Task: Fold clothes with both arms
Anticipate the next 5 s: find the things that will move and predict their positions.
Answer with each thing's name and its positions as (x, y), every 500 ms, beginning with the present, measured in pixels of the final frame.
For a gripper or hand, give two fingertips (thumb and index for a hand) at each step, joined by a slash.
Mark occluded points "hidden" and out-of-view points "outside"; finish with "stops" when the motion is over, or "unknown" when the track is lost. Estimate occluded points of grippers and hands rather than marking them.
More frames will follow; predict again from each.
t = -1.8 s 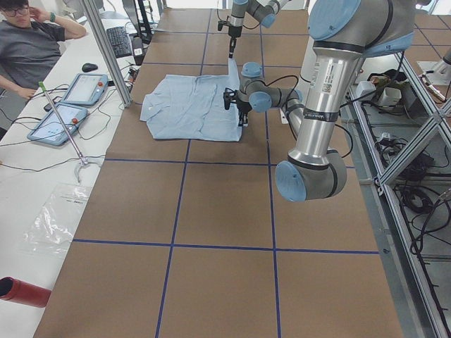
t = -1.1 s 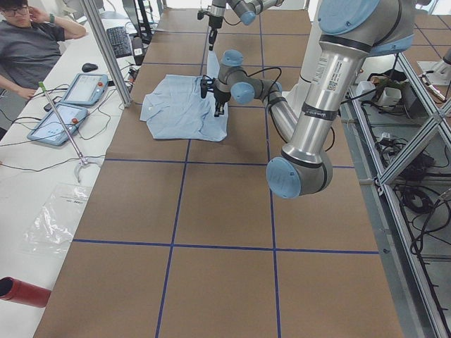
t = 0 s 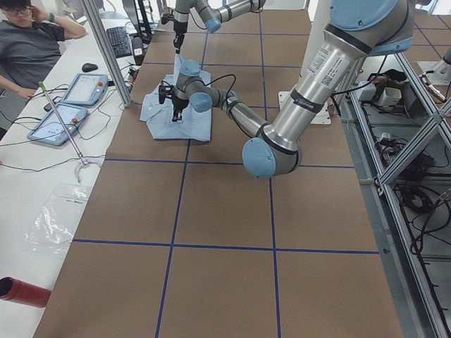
robot's left gripper: (175, 121)/(175, 121) (164, 128)/(164, 128) (160, 128)/(160, 128) (159, 130)/(159, 129) (160, 132)/(159, 118) (163, 126)/(163, 112) (167, 125)/(167, 110) stops
robot's right gripper: (179, 54)/(179, 54) (170, 56)/(170, 56) (167, 58)/(167, 58) (167, 60)/(167, 60) (166, 62)/(168, 59) (179, 67)/(183, 60) (199, 72)/(201, 64) (204, 77)/(206, 69) (204, 76)/(205, 73) (202, 74)/(202, 71) (201, 75)/(202, 72)

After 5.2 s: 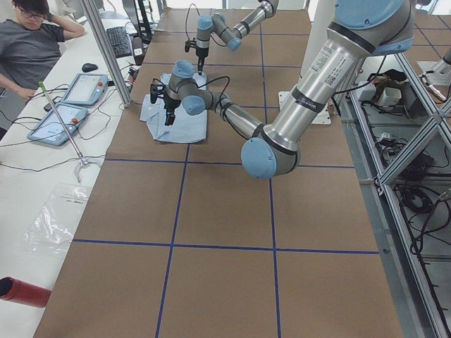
light blue shirt: (176, 108) (176, 108) (176, 108) (177, 107) (177, 107) (190, 96) (212, 85) (230, 79) (242, 79) stops
robot's left gripper: (167, 125)/(166, 110) (167, 125)/(167, 110) (167, 125)/(167, 110) (167, 125)/(167, 110) (167, 124)/(166, 109) (168, 122)/(167, 107) (168, 122)/(167, 107) (169, 122)/(168, 107) (171, 120)/(170, 105) (192, 111)/(191, 97) (223, 108)/(220, 94)
robot's right gripper: (201, 75)/(202, 72) (204, 78)/(204, 75) (203, 76)/(203, 73) (203, 75)/(203, 74) (205, 73)/(205, 73) (219, 61)/(219, 61) (246, 53)/(246, 53) (279, 53)/(279, 53) (286, 57)/(285, 55) (258, 55)/(257, 52) (241, 50)/(241, 47)

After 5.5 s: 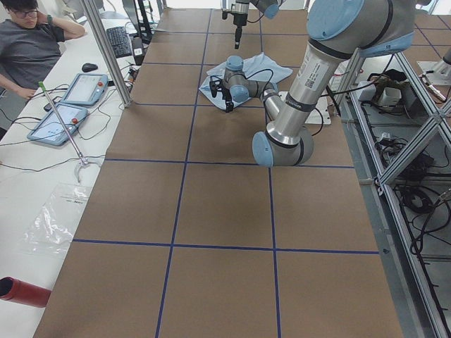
light blue shirt: (242, 79) (242, 79) (242, 79) (241, 81) (234, 87) (227, 94) (220, 99) (211, 99) stops
hand on the right: (36, 22)/(35, 15) (36, 23)/(34, 16) (35, 23)/(33, 17) (35, 24)/(32, 16) (35, 22)/(32, 15) (35, 21)/(32, 13) (35, 19)/(32, 11) (35, 17)/(31, 8) stops
robot's left gripper: (227, 112)/(224, 100) (228, 113)/(225, 102) (230, 113)/(227, 104) (229, 109)/(228, 108) (223, 106)/(223, 106) (200, 116)/(200, 116) (175, 120)/(175, 120) (163, 109)/(163, 109) (159, 111)/(160, 105) (164, 121)/(166, 106) (181, 119)/(184, 104)
robot's right gripper: (237, 50)/(238, 47) (237, 50)/(238, 47) (237, 50)/(238, 47) (236, 51)/(237, 48) (235, 51)/(236, 47) (233, 50)/(234, 46) (231, 49)/(233, 46) (231, 50)/(232, 46) (229, 52)/(230, 48) (230, 61)/(231, 55) (237, 81)/(236, 71)

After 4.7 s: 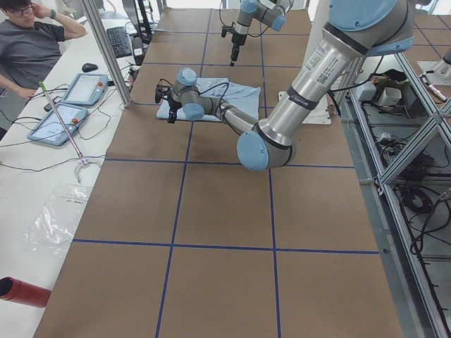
robot's left gripper: (169, 122)/(171, 107) (186, 118)/(188, 103) (188, 119)/(191, 104) stops
robot's right gripper: (232, 67)/(232, 60) (240, 86)/(238, 76) (247, 93)/(244, 82) (251, 95)/(247, 85) (251, 96)/(247, 85) (247, 93)/(244, 82) (245, 86)/(242, 75) (248, 75)/(245, 65) (238, 79)/(235, 68) (224, 85)/(221, 74) (223, 89)/(219, 78)

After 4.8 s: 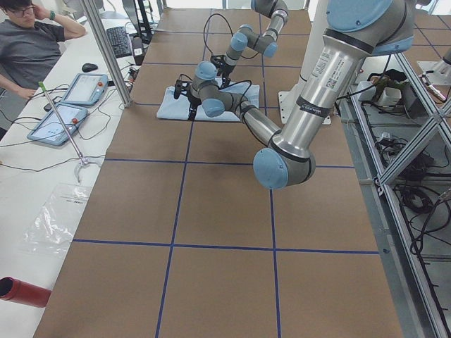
robot's left gripper: (190, 119)/(192, 104) (190, 119)/(193, 104) (190, 118)/(193, 103) (190, 116)/(193, 101) (191, 114)/(194, 99) (196, 113)/(199, 98) (225, 111)/(223, 95) (250, 113)/(247, 99) (255, 119)/(252, 106) (254, 122)/(251, 110) (255, 121)/(252, 112)
robot's right gripper: (222, 89)/(219, 77) (225, 90)/(221, 78) (227, 90)/(224, 79) (223, 84)/(220, 73) (220, 69)/(216, 58) (219, 63)/(216, 53) (227, 61)/(225, 53) (233, 64)/(232, 57) (237, 68)/(236, 60) stops

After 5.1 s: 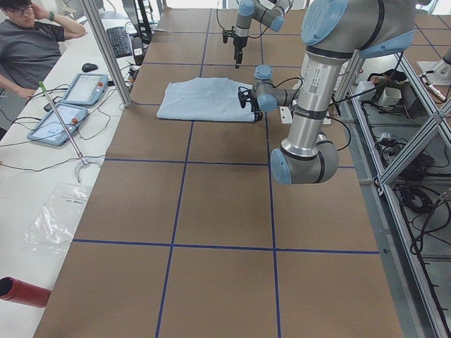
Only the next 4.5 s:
robot's left gripper: (256, 121)/(253, 112) (257, 121)/(254, 112) (257, 120)/(255, 114) (255, 120)/(253, 114) (253, 118)/(253, 117) (253, 115)/(253, 115) (251, 113)/(251, 113) stops
robot's right gripper: (237, 69)/(236, 61) (237, 69)/(236, 61) (237, 69)/(236, 61) (237, 69)/(236, 61) (237, 69)/(236, 61) (239, 71)/(238, 63) (249, 81)/(251, 73) (251, 87)/(257, 80) (251, 90)/(260, 84) (255, 93)/(263, 87)

